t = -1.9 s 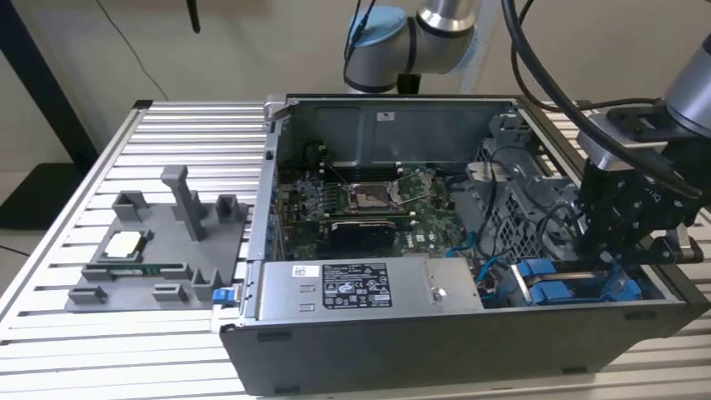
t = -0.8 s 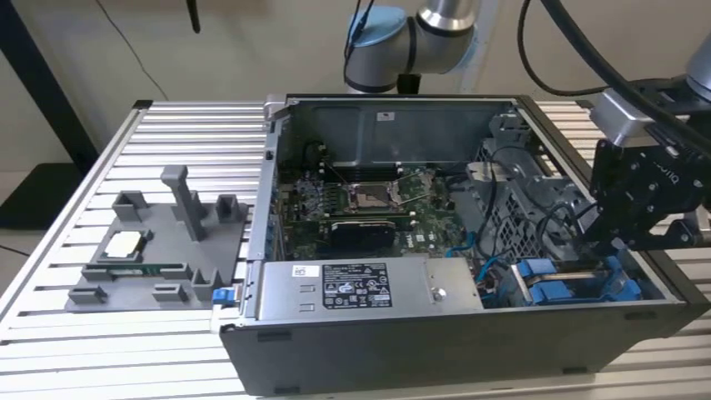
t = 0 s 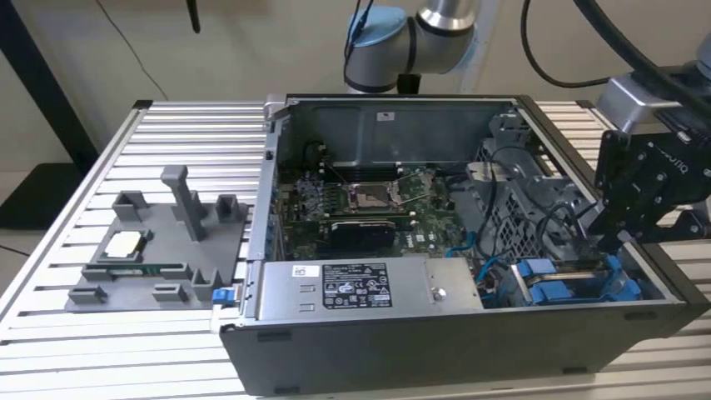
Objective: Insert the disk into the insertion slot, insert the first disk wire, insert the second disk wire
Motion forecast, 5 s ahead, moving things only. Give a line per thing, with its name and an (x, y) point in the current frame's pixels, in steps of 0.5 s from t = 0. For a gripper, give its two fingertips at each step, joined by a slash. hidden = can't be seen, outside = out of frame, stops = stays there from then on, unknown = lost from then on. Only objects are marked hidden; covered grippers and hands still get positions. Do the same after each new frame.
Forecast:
gripper: (599, 233)/(608, 246) (599, 232)/(609, 245) (600, 232)/(610, 245) (603, 232)/(613, 245) (608, 231)/(618, 245) (614, 231)/(624, 244) (616, 230)/(626, 243) (620, 223)/(631, 236) (623, 217)/(633, 230) stops

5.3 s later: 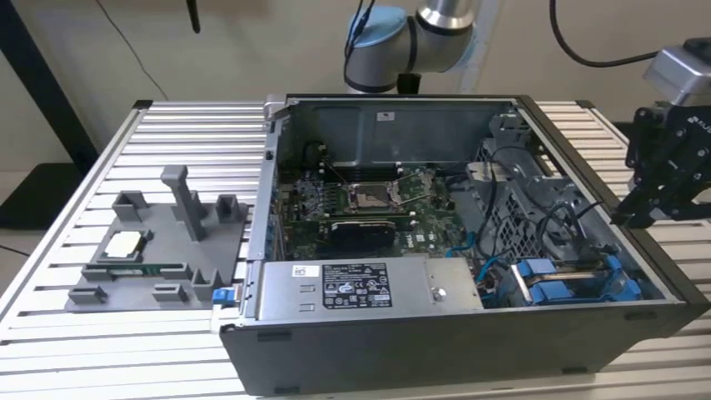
gripper: (627, 211)/(637, 224) (629, 208)/(639, 221) (628, 206)/(638, 219) (626, 207)/(636, 220) (622, 207)/(631, 221) (619, 204)/(627, 217) (616, 203)/(624, 216) (616, 207)/(621, 216) (616, 208)/(618, 213) (614, 205)/(617, 209) (606, 202)/(609, 207)

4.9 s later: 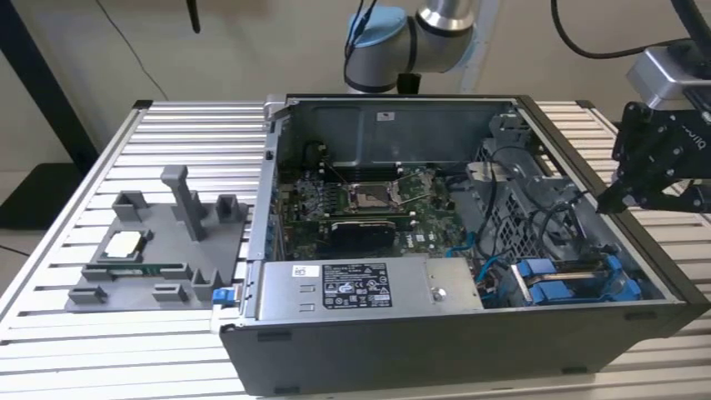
gripper: (609, 203)/(611, 207) (597, 203)/(599, 207) (586, 203)/(588, 208) (578, 204)/(580, 209) (574, 206)/(577, 211) (572, 208)/(574, 213) (571, 208)/(574, 213) (571, 208)/(574, 213) (571, 210)/(573, 215) (569, 216)/(571, 221) (569, 219)/(571, 224)

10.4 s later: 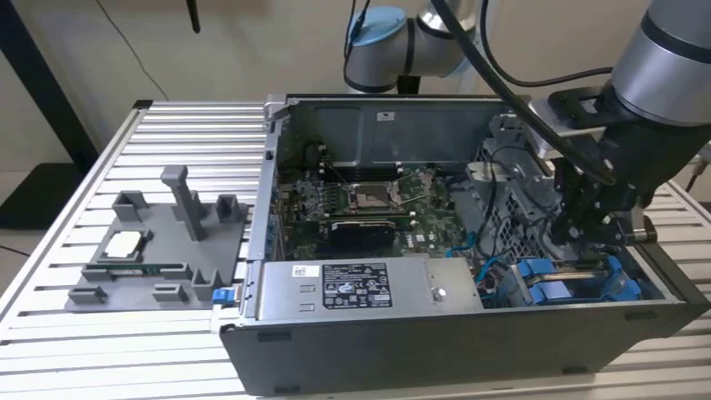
gripper: (563, 232)/(565, 237) (566, 236)/(568, 241) (572, 243)/(574, 248) (576, 247)/(579, 252) (576, 247)/(579, 252) (578, 248)/(581, 253) (578, 250)/(581, 255) stops

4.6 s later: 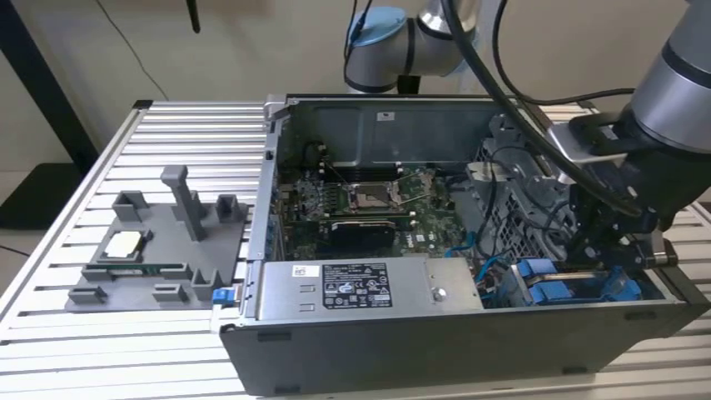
gripper: (579, 251)/(581, 256) (576, 254)/(579, 260) (577, 247)/(584, 258) (580, 243)/(586, 254) (581, 243)/(587, 254) (583, 242)/(589, 253) (587, 236)/(594, 247) (592, 230)/(598, 241) (596, 224)/(603, 235) (600, 219)/(607, 230) (601, 217)/(608, 229)

